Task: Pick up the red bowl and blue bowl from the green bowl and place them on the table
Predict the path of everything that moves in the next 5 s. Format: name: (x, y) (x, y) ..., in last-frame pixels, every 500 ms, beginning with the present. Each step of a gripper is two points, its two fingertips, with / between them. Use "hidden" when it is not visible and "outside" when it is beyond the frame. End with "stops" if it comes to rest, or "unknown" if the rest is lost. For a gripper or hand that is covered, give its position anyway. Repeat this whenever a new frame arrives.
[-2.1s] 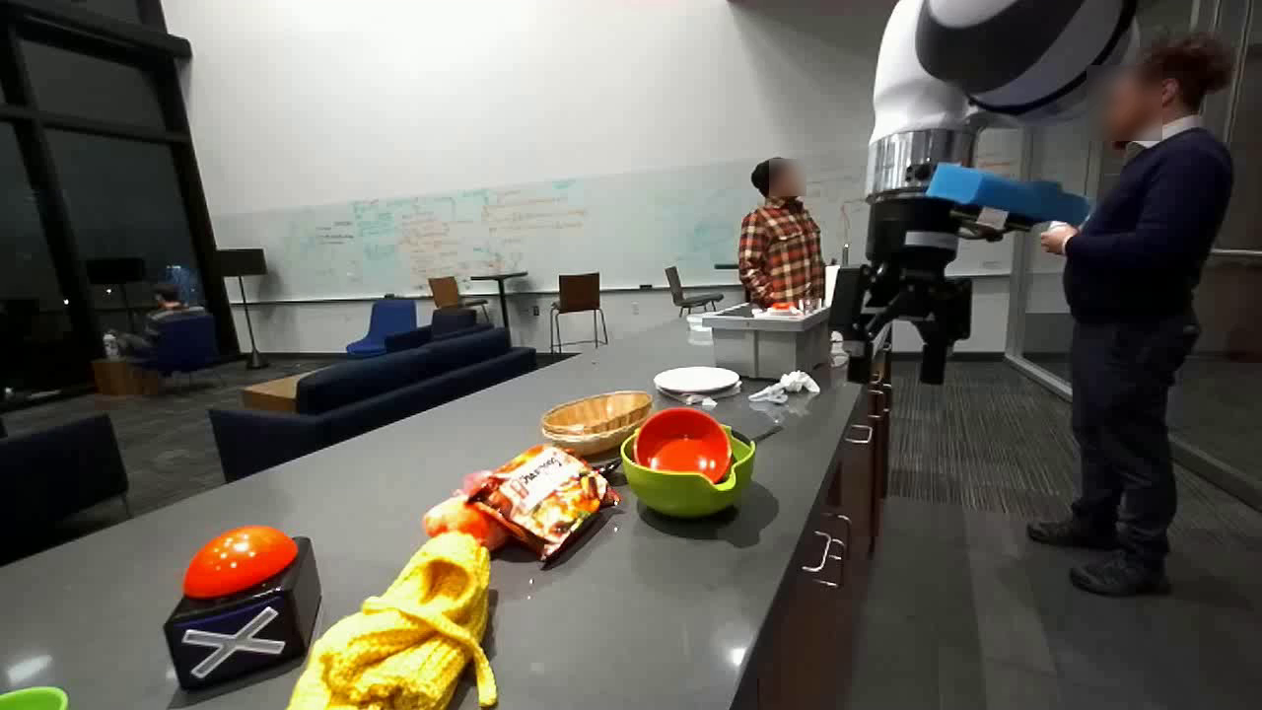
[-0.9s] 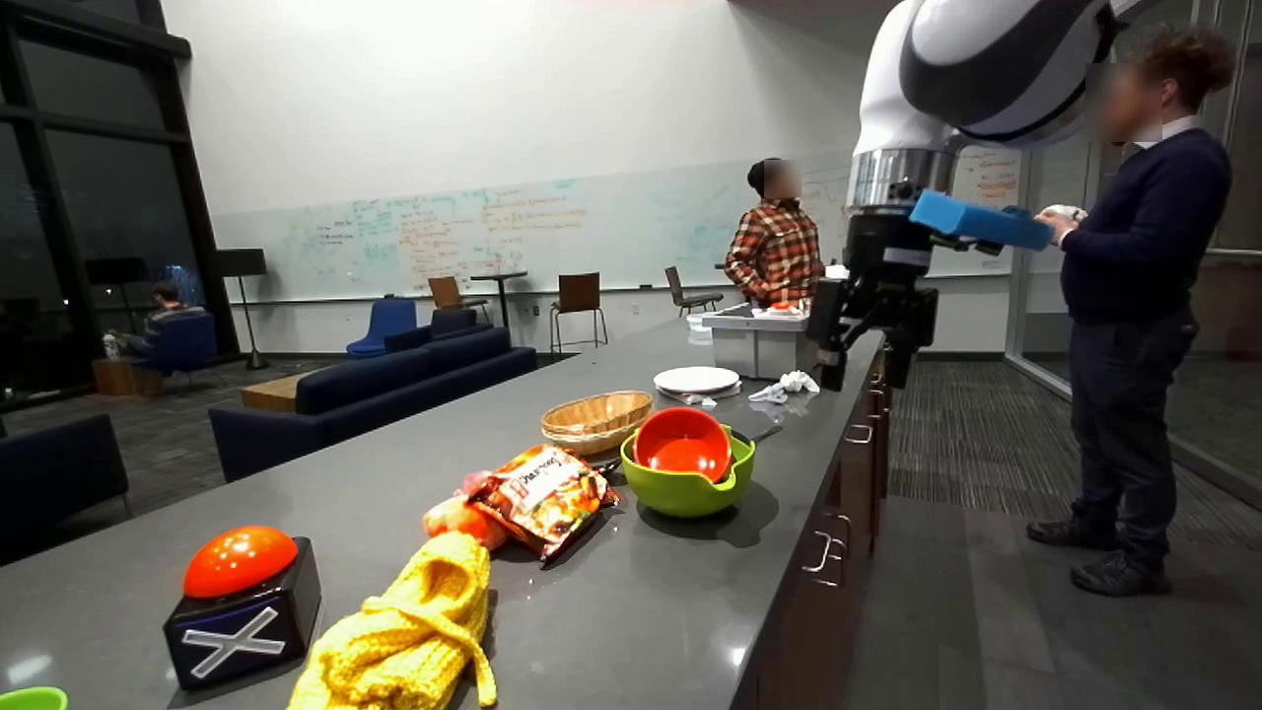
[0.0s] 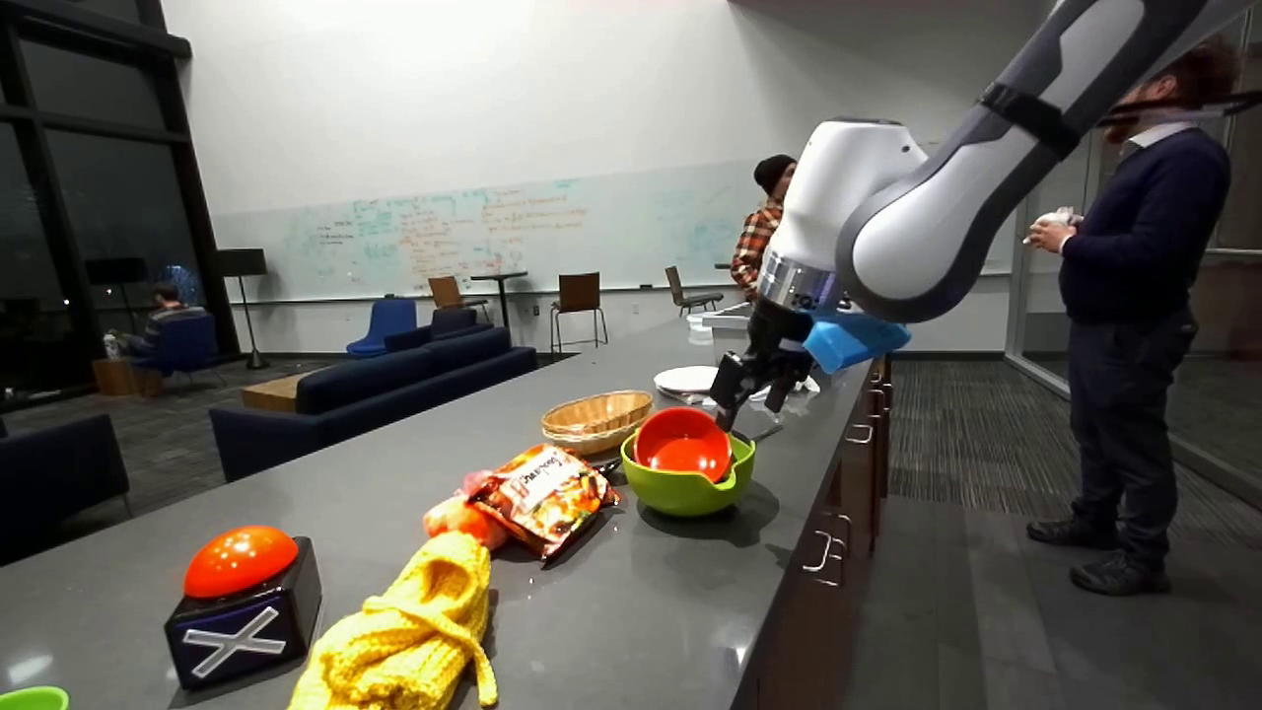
gripper: (769, 412)/(724, 429) (746, 402)/(701, 421) (742, 384)/(702, 406) (731, 375)/(694, 396) (690, 418)/(653, 438) (678, 401)/(643, 424) (694, 392)/(660, 414) (709, 402)/(675, 425) (712, 403)/(679, 426) (706, 417)/(687, 431) (699, 426)/(696, 428)

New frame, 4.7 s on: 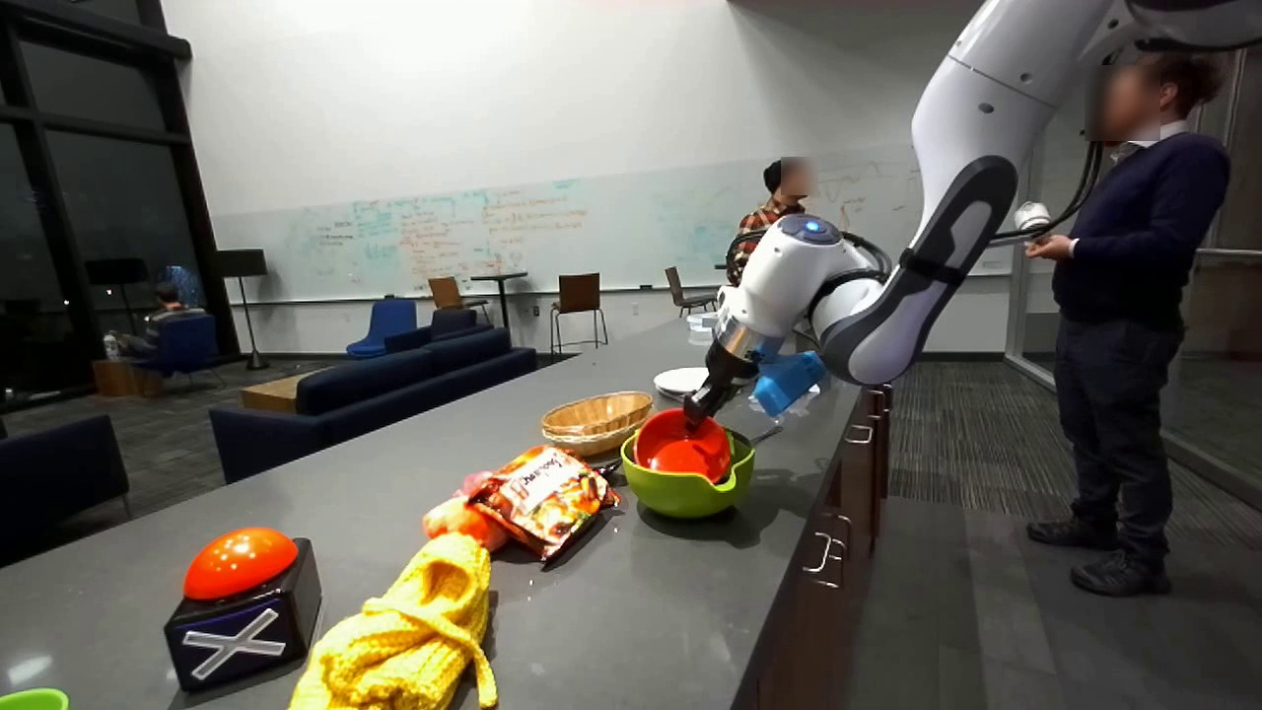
red bowl: (682, 448) (675, 450) (675, 450) (676, 450) (669, 439) (668, 416) (674, 400) (681, 380) (689, 362) (701, 349) (716, 348)
blue bowl: hidden hidden hidden hidden (668, 442) (670, 422) (676, 409) (682, 392) (688, 375) (699, 361) (714, 359)
gripper: (703, 420)/(690, 430) (699, 426)/(696, 428) (698, 427)/(696, 429) (699, 426)/(697, 428) (690, 418)/(687, 420) (690, 390)/(687, 392) (700, 379)/(697, 381) (712, 369)/(709, 370) (719, 355)/(716, 355) (737, 349)/(733, 348) (752, 348)/(749, 347)

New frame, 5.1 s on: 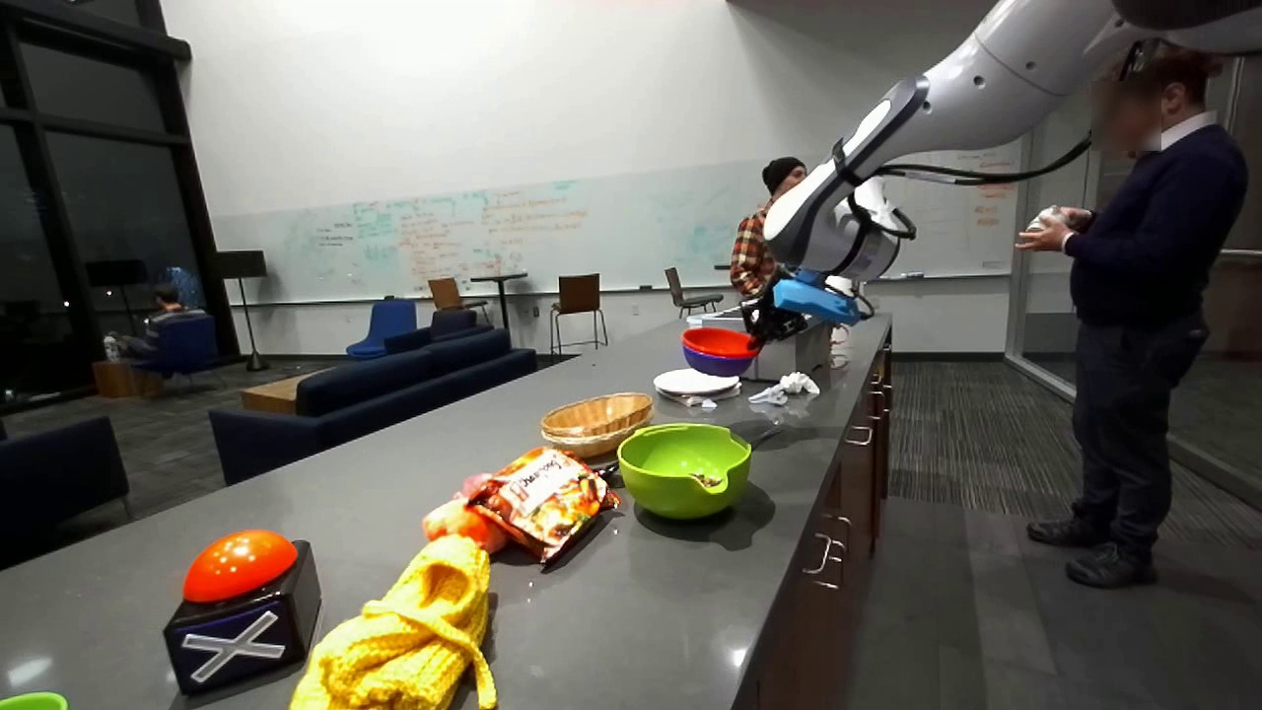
red bowl: (720, 347) (726, 370) (738, 387) (735, 391) (732, 396) (729, 401) (724, 404) (720, 408) stops
blue bowl: (718, 359) (724, 382) (735, 398) (733, 403) (730, 407) (727, 411) (723, 414) (720, 417) stops
gripper: (755, 351)/(751, 350) (761, 374)/(758, 373) (772, 390)/(769, 390) (776, 405)/(773, 404) (772, 405)/(769, 404) (762, 405)/(759, 404) (757, 405)/(754, 404) (756, 411)/(753, 411) (761, 416)/(751, 413) (770, 410)/(738, 401) (757, 384)/(715, 372)

